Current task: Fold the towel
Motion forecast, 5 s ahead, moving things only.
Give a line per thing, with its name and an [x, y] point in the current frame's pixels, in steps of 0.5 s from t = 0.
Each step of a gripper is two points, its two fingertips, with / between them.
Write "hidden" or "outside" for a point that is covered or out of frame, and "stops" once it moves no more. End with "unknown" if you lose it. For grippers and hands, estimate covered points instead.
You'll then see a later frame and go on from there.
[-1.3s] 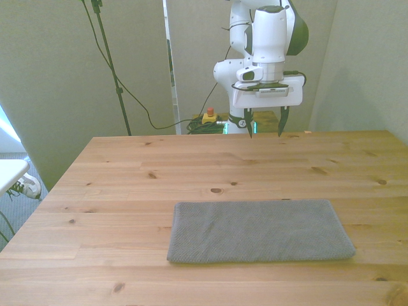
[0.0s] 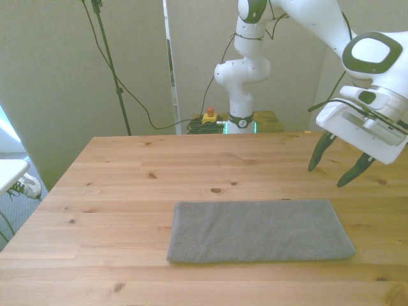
gray towel: [259, 231] [259, 231] [259, 231] [259, 231] [259, 231] [259, 231] [259, 231] [252, 228] [245, 224] [232, 219] [219, 215]
gripper: [312, 168]/[339, 183] [327, 191]/[353, 208] [336, 196]/[357, 216] [333, 204]/[351, 225] [319, 206]/[337, 226] [319, 209]/[336, 228] [324, 216]/[335, 228] [330, 216]/[332, 218] [308, 187]/[308, 187] [259, 160]/[259, 160] [209, 174]/[209, 174]

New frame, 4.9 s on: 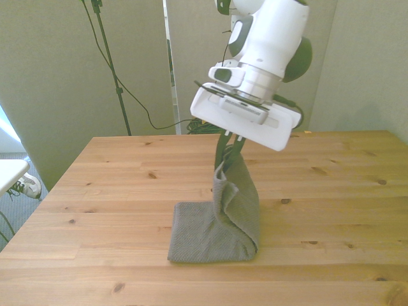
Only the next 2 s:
gray towel: [221, 214] [210, 219] [198, 225] [197, 228] [197, 228]
gripper: [220, 172]/[220, 172] [188, 187]/[188, 187] [171, 200]/[171, 200] [164, 198]/[170, 200] [230, 156]/[249, 157]

